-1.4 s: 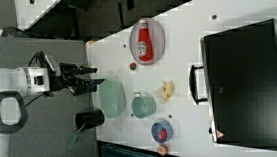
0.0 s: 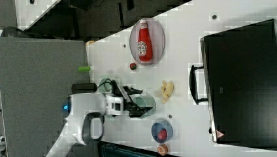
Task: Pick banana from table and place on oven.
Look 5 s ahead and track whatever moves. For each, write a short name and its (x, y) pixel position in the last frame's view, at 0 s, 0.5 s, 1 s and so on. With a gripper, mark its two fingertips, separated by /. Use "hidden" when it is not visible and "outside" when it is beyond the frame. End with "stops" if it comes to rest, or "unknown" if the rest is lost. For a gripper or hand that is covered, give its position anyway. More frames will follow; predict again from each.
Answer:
yellow peeled plush banana: (167, 91) (167, 91) (167, 90) (166, 90) (150, 86) (125, 80) (142, 81) (166, 83) (193, 88) (220, 92) (236, 95)
black two-finger robot gripper: (143, 92)/(153, 108) (151, 88)/(160, 103) (155, 85)/(163, 96) (159, 88)/(164, 96) (145, 85)/(149, 92) (121, 79)/(125, 87) (135, 78)/(141, 90) (152, 77)/(159, 91) (158, 74)/(169, 89) (164, 71)/(179, 87) (153, 73)/(169, 92)

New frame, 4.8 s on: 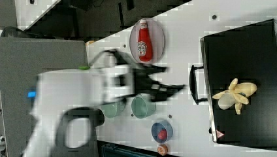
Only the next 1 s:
black two-finger robot gripper: (168, 69)/(185, 86) (131, 79)/(145, 102) (93, 90)/(105, 117)

